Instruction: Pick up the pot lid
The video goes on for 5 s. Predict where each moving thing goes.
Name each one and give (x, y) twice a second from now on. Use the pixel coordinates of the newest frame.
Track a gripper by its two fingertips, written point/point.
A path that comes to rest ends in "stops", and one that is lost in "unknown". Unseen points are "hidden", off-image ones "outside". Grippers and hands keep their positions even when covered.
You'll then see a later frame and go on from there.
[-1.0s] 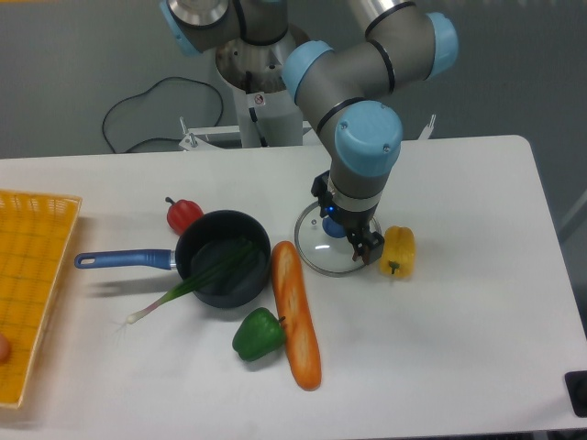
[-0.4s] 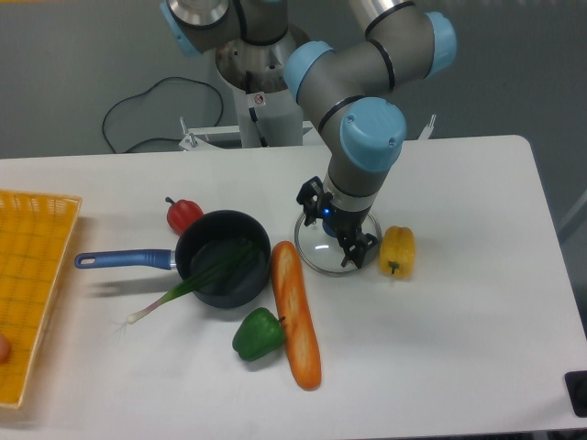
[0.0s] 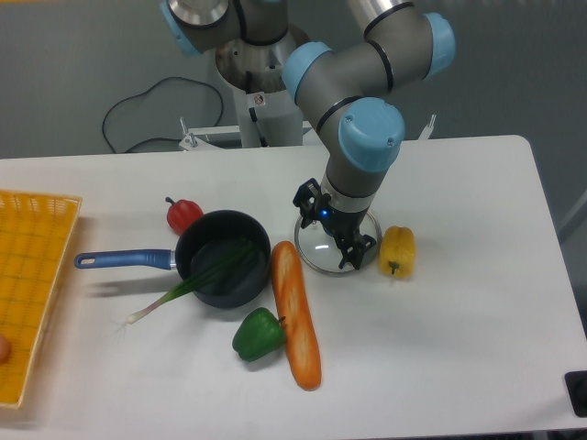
gripper: (342, 263)/(307, 226) (335, 266)/(302, 229) (339, 262)/(308, 225) (341, 252)/(306, 219) (350, 250)/(308, 226) (366, 245)/(327, 218) (368, 243)/(333, 214) (365, 242)/(331, 212) (362, 243)/(329, 213) stops

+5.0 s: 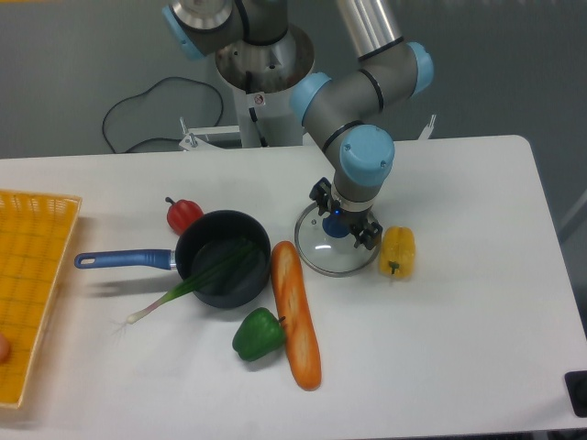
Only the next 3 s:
gripper: (357, 242)/(325, 213) (356, 240)/(323, 211) (352, 238)/(326, 215) (347, 235)/(330, 220) (351, 236)/(336, 222) (351, 237)/(336, 223) (343, 247)/(328, 231)

